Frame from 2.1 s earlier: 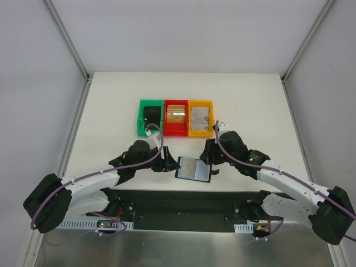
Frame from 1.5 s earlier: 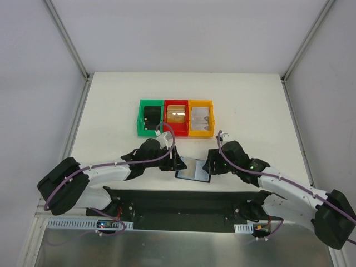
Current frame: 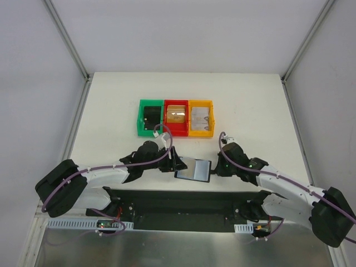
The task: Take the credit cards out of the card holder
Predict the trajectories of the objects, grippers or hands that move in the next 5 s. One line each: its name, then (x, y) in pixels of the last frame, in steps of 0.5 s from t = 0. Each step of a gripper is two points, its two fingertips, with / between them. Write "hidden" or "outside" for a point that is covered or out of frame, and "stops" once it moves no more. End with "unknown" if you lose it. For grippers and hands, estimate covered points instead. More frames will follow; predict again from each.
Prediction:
robot's left gripper: (180, 167)/(187, 166) (175, 170)/(182, 169) (174, 174)/(181, 173) (174, 175)/(182, 174) (176, 172)/(184, 171) (178, 171)/(186, 170) (187, 171)/(195, 171) (181, 166)/(190, 167) (173, 169)/(184, 168) (177, 169)/(187, 169) (181, 170)/(190, 170)
robot's right gripper: (216, 171)/(216, 171) (213, 173)/(213, 173) (210, 175)/(210, 175) stops

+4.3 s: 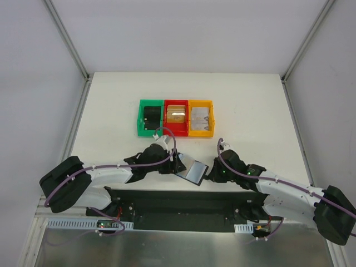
robot's left gripper: (176, 168)/(186, 168) (180, 170)/(190, 170) (181, 166)/(190, 167) (190, 168)/(199, 169) (206, 175)/(212, 178) (186, 155)/(192, 159) (172, 160)/(179, 160) (172, 163)/(177, 163) (176, 164)/(180, 164) (177, 167)/(181, 167) (174, 160)/(181, 160)
robot's right gripper: (209, 177)/(209, 177) (209, 177)/(209, 177) (210, 176)/(210, 176) (212, 176)/(212, 176) (213, 174)/(218, 174) (212, 173)/(216, 173) (201, 169)/(204, 169) (201, 174)/(203, 173) (204, 168)/(206, 168) (205, 164)/(208, 164) (206, 159)/(214, 158)

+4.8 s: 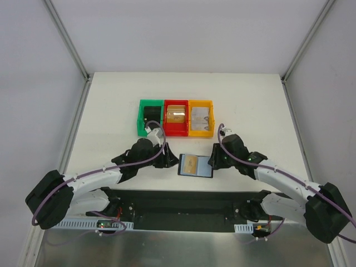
robot's left gripper: (172, 160)/(179, 161) (183, 162)/(187, 163) (185, 164)/(188, 164) (185, 164)/(187, 164) (185, 164)/(186, 164) (186, 164)/(186, 164) (186, 164)/(186, 164) (186, 164)/(186, 164) (186, 164)/(186, 164) (185, 164)/(186, 164) (183, 162)/(183, 162)
robot's right gripper: (209, 162)/(215, 162) (198, 161)/(205, 161) (197, 162)/(203, 162) (196, 162)/(201, 163) (194, 163)/(199, 164) (193, 163)/(197, 164) (193, 163)/(196, 164) (192, 163)/(195, 164) stops

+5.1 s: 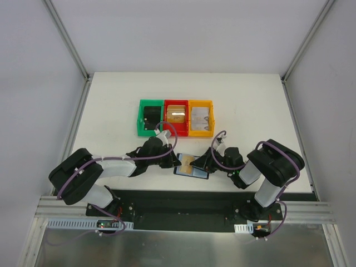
gold credit card: (187, 164) (188, 164) (189, 164) (190, 164) (190, 164) (191, 164) (192, 164) (192, 164) (196, 165) (199, 166) (202, 167)
robot's left gripper: (181, 163)/(181, 163) (182, 163)/(182, 163) (183, 163)/(184, 163) (184, 163)/(184, 163) (184, 163)/(184, 163) (184, 163)/(184, 163) (186, 164)/(186, 164) (186, 164)/(186, 164) (186, 164)/(186, 164) (185, 164)/(186, 164) (182, 161)/(192, 161)
robot's right gripper: (190, 163)/(192, 164) (190, 163)/(192, 164) (190, 163)/(192, 164) (192, 163)/(192, 163) (193, 163)/(193, 163) (193, 163)/(195, 164) (193, 163)/(194, 163) (195, 163)/(195, 163) (198, 164)/(198, 164) (202, 165)/(202, 165) (205, 167)/(205, 167)

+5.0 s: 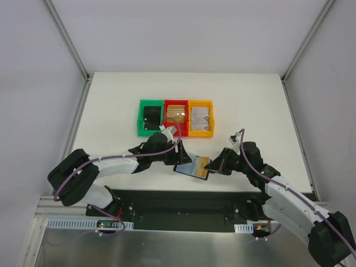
gold credit card: (202, 167) (200, 158) (200, 176) (199, 184) (198, 183) (199, 183) (192, 171) (187, 163) (187, 167) stops
robot's left gripper: (182, 161)/(192, 160) (177, 144)/(185, 148) (181, 150)/(182, 160) (187, 164)/(185, 172) (191, 174)/(190, 179) (191, 179)/(191, 179) (185, 166)/(185, 166) (179, 161)/(179, 161) (180, 165)/(180, 166) stops
robot's right gripper: (205, 167)/(205, 167) (205, 156)/(205, 156) (204, 179)/(204, 179) (202, 183)/(202, 183) (200, 181)/(200, 181) (200, 181)/(200, 181) (205, 160)/(209, 152) (198, 146)/(201, 141) (192, 152)/(193, 148) (193, 164)/(194, 162) (192, 164)/(192, 163)

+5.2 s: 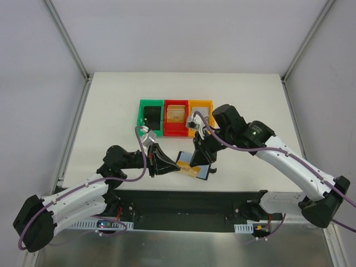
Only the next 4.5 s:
gold credit card: (188, 169) (188, 170) (189, 168) (190, 163) (188, 139) (183, 121) (178, 119) (175, 118) hidden hidden
robot's left gripper: (180, 167)/(180, 167) (181, 168)/(181, 168) (181, 167)/(181, 168) (177, 158)/(178, 170) (153, 143)/(159, 150) (150, 147)/(158, 153) (151, 150)/(159, 156) stops
robot's right gripper: (191, 165)/(191, 163) (189, 164)/(190, 164) (189, 165)/(189, 165) (189, 166)/(189, 166) (191, 130)/(191, 130) (183, 114)/(183, 114) (179, 117)/(179, 117) (176, 118)/(176, 118) stops

